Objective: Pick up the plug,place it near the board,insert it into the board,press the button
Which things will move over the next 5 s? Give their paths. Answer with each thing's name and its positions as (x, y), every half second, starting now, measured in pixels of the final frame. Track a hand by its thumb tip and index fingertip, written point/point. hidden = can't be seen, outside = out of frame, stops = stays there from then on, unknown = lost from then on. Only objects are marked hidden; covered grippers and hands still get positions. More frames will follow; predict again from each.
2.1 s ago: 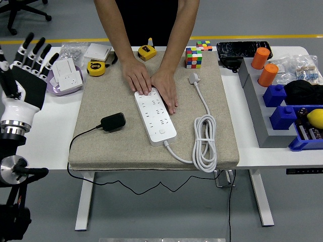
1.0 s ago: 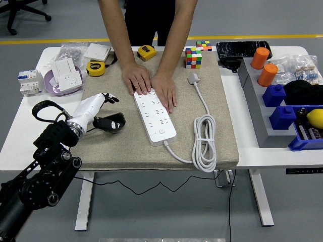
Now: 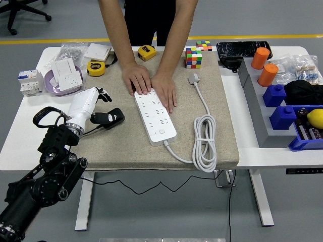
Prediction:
black plug adapter: (112, 118) (111, 118) (111, 118) (111, 118) (111, 118) (111, 118) (112, 118) (116, 113) (130, 106) (141, 107) (141, 110)
five-fingered robot hand: (123, 117)/(112, 101) (117, 107)/(108, 93) (120, 103)/(112, 87) (138, 106)/(128, 82) (131, 122)/(121, 89) (123, 124)/(116, 102) (122, 123)/(113, 108) (127, 119)/(119, 104) (139, 115)/(135, 98) (149, 116)/(147, 99) (150, 118)/(146, 101)

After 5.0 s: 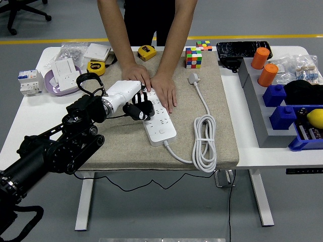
five-fingered robot hand: (150, 118)/(146, 101) (147, 120)/(144, 102) (148, 121)/(144, 103) (150, 122)/(145, 105) (157, 113)/(149, 97) (154, 89)/(145, 76) (145, 84)/(137, 72) (157, 113)/(145, 97) (162, 121)/(148, 102) (167, 125)/(154, 104) (174, 123)/(161, 101)

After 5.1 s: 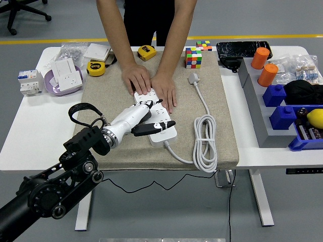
five-fingered robot hand: (175, 123)/(163, 100) (166, 122)/(152, 98) (167, 129)/(154, 106) (171, 129)/(158, 107) (173, 129)/(161, 106) (175, 129)/(164, 107) (168, 125)/(156, 102) (166, 129)/(154, 107) (171, 128)/(159, 105) (183, 128)/(172, 98) (174, 131)/(172, 102)

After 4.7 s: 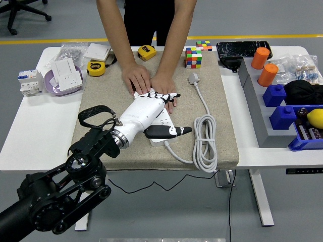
five-fingered robot hand: (192, 129)/(180, 95) (163, 133)/(167, 106) (156, 146)/(165, 126) (155, 147)/(163, 129) (154, 147)/(163, 131) (154, 148)/(163, 132) (160, 125)/(167, 107) (164, 116)/(145, 74) (164, 122)/(149, 86) (166, 144)/(172, 132) (168, 143)/(174, 136)

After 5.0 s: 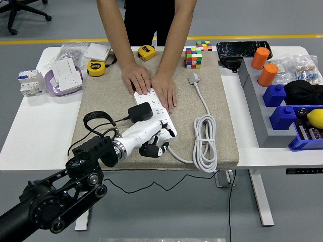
five-fingered robot hand: (168, 143)/(174, 136) (160, 143)/(167, 130) (155, 143)/(163, 131) (155, 144)/(163, 132) (165, 125)/(172, 113) (170, 108)/(167, 87) (159, 117)/(151, 89) (151, 124)/(146, 100) (150, 120)/(146, 103) (149, 118)/(145, 104) (149, 117)/(145, 104)

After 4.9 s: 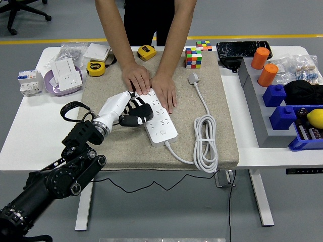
black plug adapter: (141, 113) (140, 112) (139, 113) (138, 114) (138, 114) (138, 114) (138, 114) (137, 107) (127, 103) (117, 108) (115, 112)
five-fingered robot hand: (149, 117)/(145, 104) (149, 115)/(143, 102) (149, 108)/(144, 98) (154, 105)/(145, 92) (154, 117)/(144, 96) (149, 123)/(142, 102) (146, 122)/(140, 105) (145, 116)/(137, 99) (135, 111)/(126, 96) (126, 115)/(117, 100) (121, 121)/(113, 101)
human hand on the left: (147, 78)/(149, 91) (147, 78)/(149, 91) (147, 78)/(149, 91) (147, 78)/(149, 91) (147, 78)/(149, 91) (147, 78)/(149, 91) (147, 78)/(149, 91) (147, 78)/(149, 91) (147, 78)/(150, 90) (148, 78)/(150, 90) (144, 63)/(142, 71)
human hand on the right: (152, 86)/(167, 110) (152, 86)/(167, 110) (152, 86)/(167, 110) (152, 86)/(167, 110) (152, 86)/(167, 110) (152, 86)/(167, 110) (152, 86)/(167, 110) (152, 86)/(167, 110) (152, 86)/(167, 110) (152, 86)/(167, 110) (149, 50)/(159, 67)

